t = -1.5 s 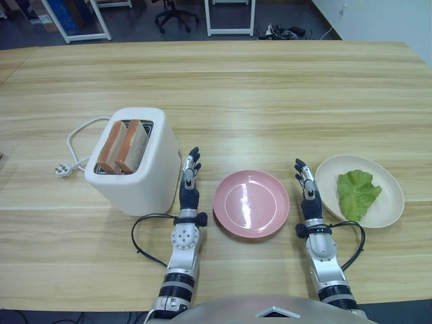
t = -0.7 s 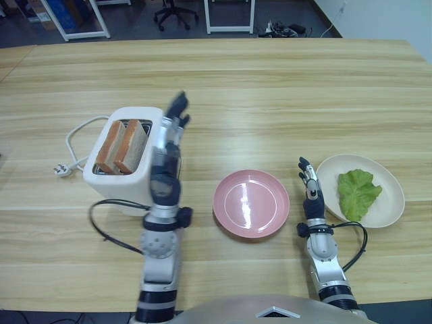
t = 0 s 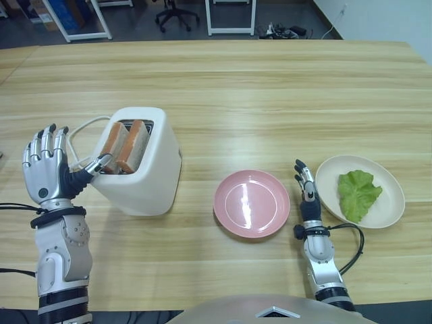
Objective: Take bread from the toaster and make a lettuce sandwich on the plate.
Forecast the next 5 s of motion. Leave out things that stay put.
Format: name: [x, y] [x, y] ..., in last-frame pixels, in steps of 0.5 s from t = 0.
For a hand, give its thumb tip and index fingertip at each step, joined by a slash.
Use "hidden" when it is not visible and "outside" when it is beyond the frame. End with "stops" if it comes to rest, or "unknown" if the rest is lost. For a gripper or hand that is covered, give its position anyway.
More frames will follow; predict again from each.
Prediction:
bread slice: [116, 151] [116, 149] [115, 146] [115, 144] [153, 141] [192, 138] [231, 135] [246, 171] [262, 207] [259, 208] [257, 209]
pink plate: [251, 204] [251, 204] [251, 204] [251, 204] [251, 204] [251, 204] [251, 204] [254, 207] [258, 211] stops
left robot hand: [110, 156]/[66, 128] [111, 153]/[76, 131] [112, 150]/[85, 135] [113, 146]/[95, 139] [143, 141]/[128, 131] [174, 136]/[160, 124] [205, 131]/[193, 116] [228, 163]/[220, 150] [252, 196]/[247, 184] [246, 198]/[239, 154] [242, 200]/[235, 148]
right robot hand: [311, 194]/[297, 161] [311, 195]/[298, 161] [312, 195]/[299, 162] [313, 196]/[300, 162] [311, 195]/[299, 162] [309, 194]/[298, 163] [307, 192]/[297, 163] [312, 194]/[301, 164] [317, 196]/[306, 165] [330, 181]/[334, 137] [337, 181]/[351, 140]

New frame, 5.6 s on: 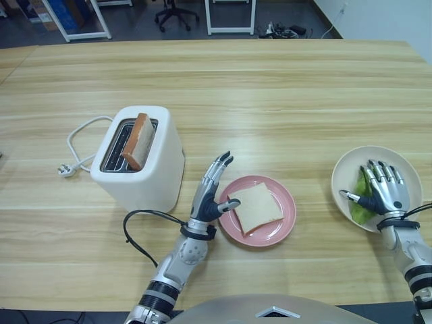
green lettuce leaf: [368, 196] [369, 203] [370, 202] [376, 198] [380, 193] [360, 175] [298, 167] [250, 191] [250, 195] [249, 198] [249, 200]
cream plate: [377, 189] [375, 199] [373, 199] [385, 201] [394, 203] stops
left robot hand: [240, 202]/[233, 158] [239, 204]/[232, 160] [239, 207]/[232, 163] [239, 208]/[232, 164] [239, 209]/[231, 164] [233, 205]/[224, 159] [222, 197]/[209, 149] [216, 194]/[203, 146] [215, 195]/[202, 147] [214, 195]/[201, 147] [207, 186]/[186, 137]
right robot hand: [341, 192]/[362, 167] [340, 192]/[362, 165] [373, 197]/[404, 161] [364, 214]/[378, 192] [377, 205]/[379, 192] [367, 179]/[364, 170] [303, 176]/[298, 165] [254, 209]/[247, 191] [256, 222]/[250, 193] [259, 236]/[254, 195] [274, 228]/[272, 180]

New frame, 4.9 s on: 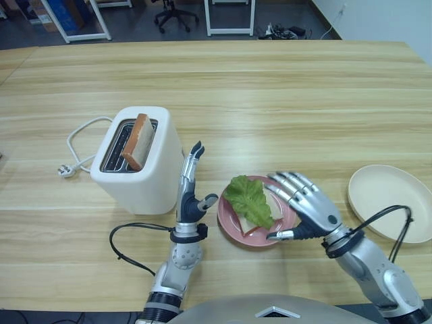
bread slice: [140, 145] [140, 145] [140, 145] [137, 135] [178, 101] [210, 108] [230, 147] [249, 187] [249, 198] [243, 193] [247, 194]
pink plate: [257, 211] [257, 211] [257, 211] [257, 211] [257, 211] [256, 211] [256, 211] [256, 211] [254, 211] [248, 205] [251, 209]
left robot hand: [217, 196]/[203, 148] [165, 146]/[119, 92] [157, 157]/[119, 129] [139, 143]/[118, 131] [160, 117]/[138, 101] [187, 124]/[167, 106] [211, 153]/[197, 139] [234, 183]/[227, 172] [236, 191]/[230, 182] [232, 188]/[216, 178] [228, 193]/[212, 134]
right robot hand: [267, 236]/[263, 186] [300, 197]/[308, 155] [316, 190]/[325, 148] [314, 191]/[324, 151] [320, 186]/[331, 149] [315, 191]/[325, 152] [301, 202]/[309, 160] [288, 214]/[294, 167] [257, 252]/[250, 207] [249, 244]/[242, 201] [254, 248]/[248, 204]

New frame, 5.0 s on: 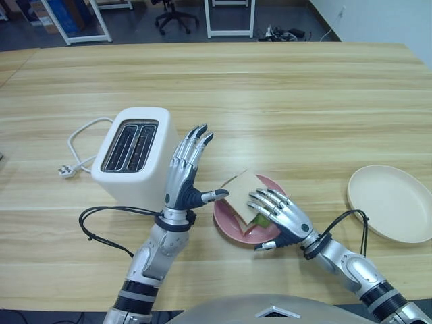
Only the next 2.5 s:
bread slice: [252, 207] [252, 207] [249, 200] [243, 184] [245, 169] [246, 153]
bread slice: [247, 194] [248, 196] [245, 190] [241, 176] [243, 160] [244, 144]
green lettuce leaf: [246, 200] [246, 200] [243, 194] [240, 179] [241, 164] [243, 148]
pink plate: [251, 209] [252, 209] [248, 202] [243, 185] [245, 169] [246, 153]
left robot hand: [228, 193]/[212, 134] [197, 223]/[195, 183] [201, 256]/[206, 248] [216, 228]/[219, 217] [203, 202]/[210, 183] [190, 177]/[200, 150]
right robot hand: [254, 248]/[248, 204] [311, 237]/[309, 187] [295, 261]/[287, 252] [276, 225]/[271, 215] [298, 202]/[285, 183] [320, 179]/[299, 152]

